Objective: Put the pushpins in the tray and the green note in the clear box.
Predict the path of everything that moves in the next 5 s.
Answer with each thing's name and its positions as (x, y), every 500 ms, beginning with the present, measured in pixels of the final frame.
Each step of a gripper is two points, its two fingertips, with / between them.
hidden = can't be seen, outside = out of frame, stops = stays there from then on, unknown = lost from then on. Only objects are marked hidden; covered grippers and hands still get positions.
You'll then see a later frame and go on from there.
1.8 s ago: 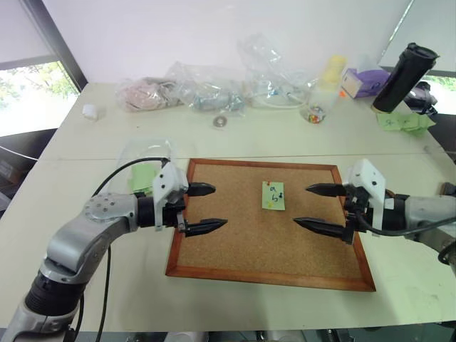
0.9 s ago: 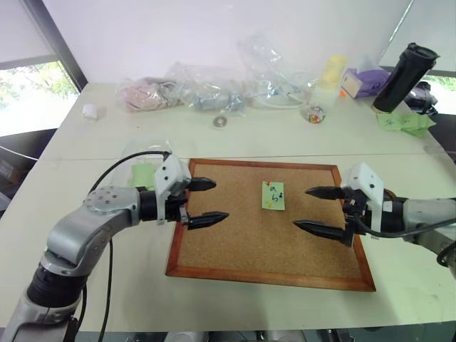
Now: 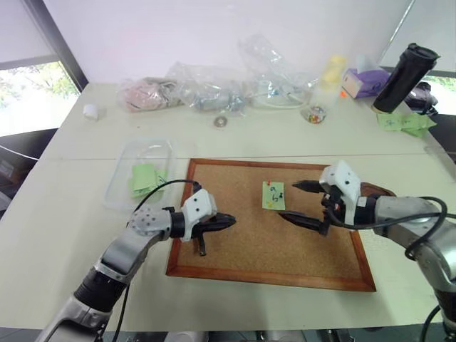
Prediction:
right gripper: (291, 185)/(277, 212) (293, 181)/(275, 202) (290, 182)/(272, 199) (281, 189)/(273, 197) (305, 181)/(303, 183) (351, 160)/(349, 162) (369, 188)/(367, 190) (374, 196)/(360, 199) (375, 183)/(350, 189) (331, 176)/(308, 190) (294, 186)/(279, 201)

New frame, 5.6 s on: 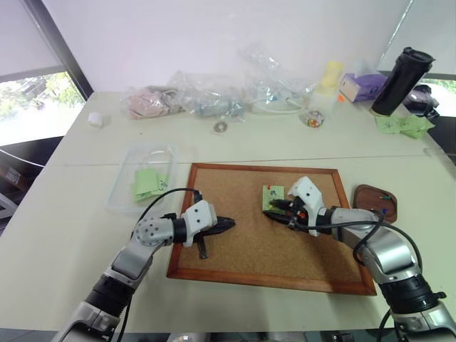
green paper note: (274, 199) (275, 197) (276, 194) (276, 194) (276, 194) (276, 194) (276, 194) (276, 194) (275, 195) (276, 197) (277, 189)
yellow pushpin: (269, 207) (274, 198) (284, 188) (279, 192) (278, 192) hidden (375, 193) hidden (373, 192) stops
right gripper: (269, 202)/(262, 212) (273, 196)/(271, 199) (283, 187)/(281, 189) (279, 190)/(276, 192) (278, 190)/(276, 192) (351, 191)/(349, 194) (380, 195)/(361, 200) (338, 177)/(315, 190) (292, 175)/(271, 190) (277, 179)/(264, 189) (273, 177)/(268, 182)

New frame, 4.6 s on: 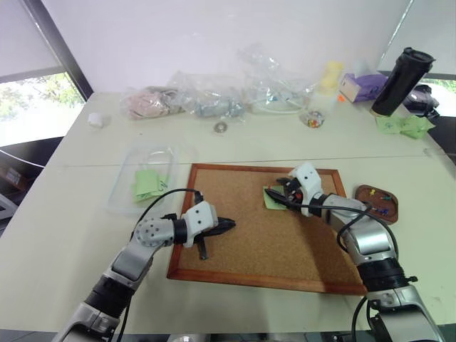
green paper note: (276, 197) (278, 187) (278, 189) (271, 193) (267, 194) (264, 193) (261, 191) (249, 193) (246, 185) (234, 166) (210, 143)
red pushpin: (269, 187) (271, 179) (270, 179) (261, 181) (255, 177) (254, 176) (252, 174) (270, 161) hidden hidden hidden
left gripper: (234, 222)/(236, 224) (234, 222)/(236, 224) (235, 199)/(238, 203) (252, 184)/(263, 199) (257, 185)/(268, 194) (248, 182)/(259, 190) (257, 188)/(263, 191) (248, 192)/(251, 194) (246, 184)/(249, 185) (233, 166)/(236, 167) (209, 143)/(212, 144)
right gripper: (276, 180)/(264, 189) (272, 177)/(268, 180) (270, 177)/(267, 180) (261, 179)/(258, 181) (256, 175)/(253, 177) (255, 174)/(252, 177) (252, 172)/(249, 174) (270, 159)/(267, 162) (340, 173)/(338, 175) (356, 180)/(347, 188) (341, 168)/(320, 185)

